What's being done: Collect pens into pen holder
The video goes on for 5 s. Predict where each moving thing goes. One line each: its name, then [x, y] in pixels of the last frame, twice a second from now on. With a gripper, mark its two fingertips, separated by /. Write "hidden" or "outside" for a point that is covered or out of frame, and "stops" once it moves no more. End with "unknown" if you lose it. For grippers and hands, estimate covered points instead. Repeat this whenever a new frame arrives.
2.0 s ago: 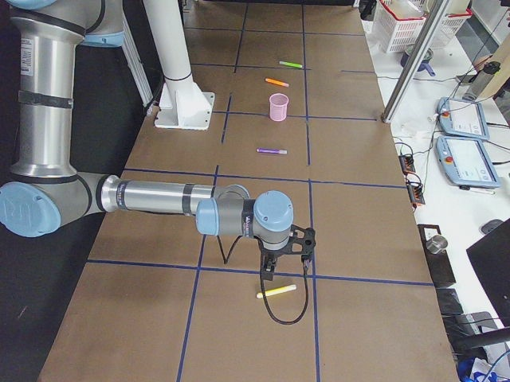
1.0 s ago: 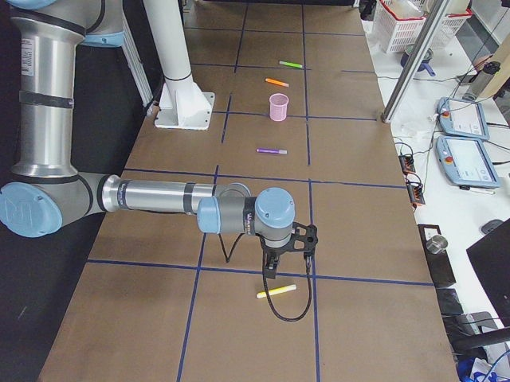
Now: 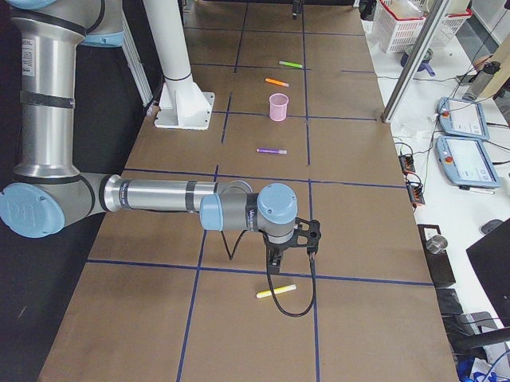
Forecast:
green pen: [291, 64] [291, 64] [291, 64] [291, 64] [291, 64] [291, 64] [293, 64] [302, 61] [310, 58] [312, 59] [301, 70]
robot's left gripper: [298, 19]/[293, 24] [297, 37]/[292, 44] [297, 53]/[294, 61] [297, 58]/[294, 66] [295, 61]/[292, 68] [294, 63]/[291, 69] [292, 66]/[292, 68] [295, 64]/[294, 65] [314, 53]/[313, 55] [315, 62]/[313, 64] [304, 68]/[302, 70]
robot's right gripper: [281, 238]/[277, 266] [286, 228]/[284, 257] [286, 232]/[283, 260] [286, 231]/[283, 260] [286, 231]/[283, 260] [286, 231]/[283, 260] [286, 232]/[283, 260] [286, 232]/[284, 260] [285, 232]/[282, 261] [284, 229]/[281, 257] [285, 227]/[282, 256]

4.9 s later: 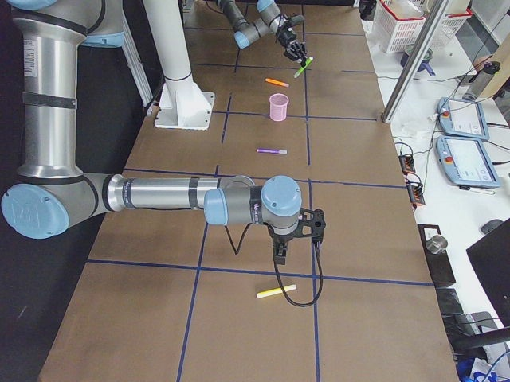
green pen: [303, 68] [297, 77] [291, 86] [285, 94] [281, 101] stops
robot's left gripper: [306, 67]/[304, 68] [298, 76]/[296, 77] [291, 86]/[289, 87] [288, 92]/[285, 93] [290, 89]/[280, 93] [297, 82]/[286, 87] [315, 70]/[306, 75] [321, 61]/[313, 66] stops
robot's right gripper: [285, 228]/[282, 256] [286, 227]/[283, 255] [285, 227]/[282, 255] [285, 227]/[282, 256] [285, 228]/[282, 256] [283, 229]/[282, 258] [278, 248]/[282, 276] [274, 260]/[280, 287] [279, 278]/[286, 306] stops

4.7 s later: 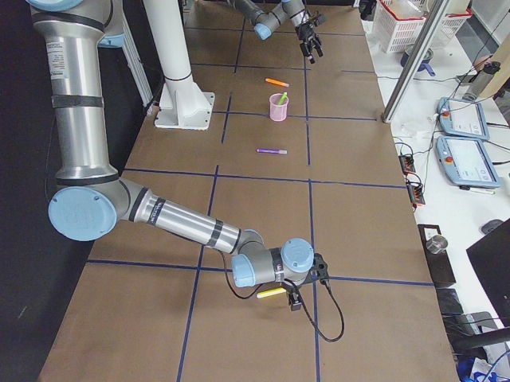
yellow pen: [277, 291] [277, 291] [277, 291] [277, 291] [290, 254] [303, 216] [316, 178] [323, 123] [306, 99] [295, 91] [286, 87]
robot's left gripper: [320, 59]/[312, 65] [320, 59]/[313, 65] [320, 59]/[313, 65] [320, 59]/[312, 65] [320, 59]/[312, 66] [313, 63]/[306, 70] [301, 67]/[296, 75] [293, 73]/[288, 81] stops
robot's right gripper: [284, 276]/[291, 302] [282, 277]/[290, 302] [283, 278]/[290, 300] [286, 285]/[288, 291] [291, 272]/[293, 276] [309, 227]/[311, 231] [326, 172]/[329, 176] [332, 116]/[334, 120] [313, 90]/[315, 93] [295, 77]/[297, 79] [295, 77]/[296, 79]

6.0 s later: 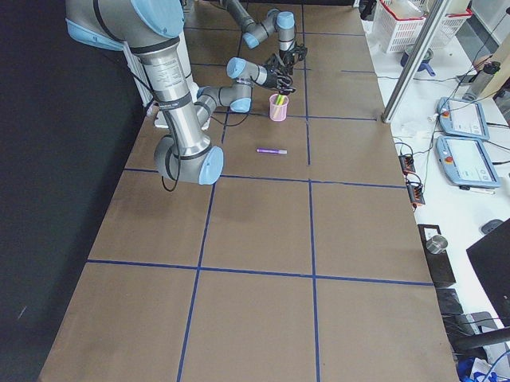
robot's left gripper: [289, 76]/[283, 85] [288, 78]/[282, 86] [287, 78]/[282, 86] [286, 79]/[280, 88] [285, 81]/[280, 88] [283, 83]/[280, 88] [282, 84]/[279, 89] [281, 86]/[280, 87] [284, 81]/[283, 83] [292, 69]/[291, 70] [298, 62]/[297, 63]
robot's right gripper: [290, 83]/[294, 90] [288, 72]/[296, 87] [296, 84]/[300, 100] [298, 97]/[298, 113] [297, 99]/[297, 116] [298, 97]/[298, 114] [298, 97]/[298, 113] [298, 96]/[298, 113] [298, 99]/[297, 116] [295, 110]/[294, 126] [291, 121]/[288, 137]

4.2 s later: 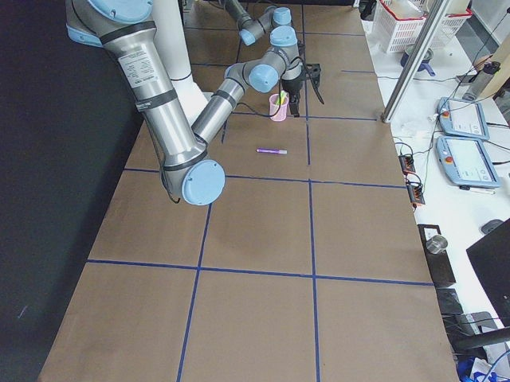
robot's left gripper: [287, 77]/[286, 79] [295, 66]/[294, 67] [299, 64]/[297, 64] [297, 74]/[295, 74] [295, 85]/[293, 85] [293, 92]/[291, 93] [291, 94]/[288, 95] [293, 91]/[283, 94] [299, 85]/[288, 88] [310, 67]/[300, 71] [314, 49]/[305, 52]
robot's right gripper: [297, 103]/[296, 120] [294, 113]/[292, 130] [289, 125]/[287, 142] [287, 129]/[287, 145] [286, 129]/[288, 145] [286, 129]/[287, 145] [286, 129]/[287, 145] [286, 129]/[287, 145] [282, 131]/[283, 146] [277, 134]/[278, 149] [280, 136]/[280, 151]

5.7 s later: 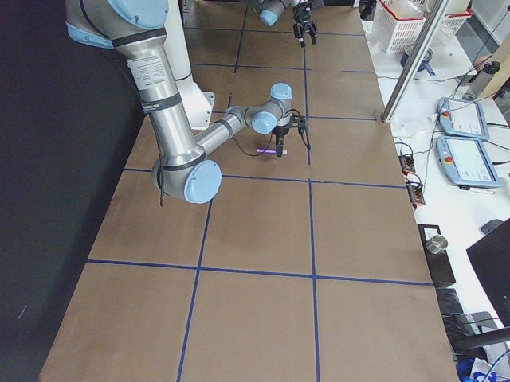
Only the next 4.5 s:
purple pen: [272, 151] [272, 151] [272, 151] [272, 151] [276, 142] [285, 114] [295, 86] [295, 78] [289, 82] [284, 84]
robot's right gripper: [280, 142]/[279, 156] [280, 145]/[279, 158] [280, 147]/[279, 157] [280, 151]/[280, 153] [284, 138]/[284, 141] [296, 104]/[296, 107] [307, 70]/[308, 73] [292, 67]/[293, 70] [288, 75]/[289, 77] [290, 83]/[292, 86]

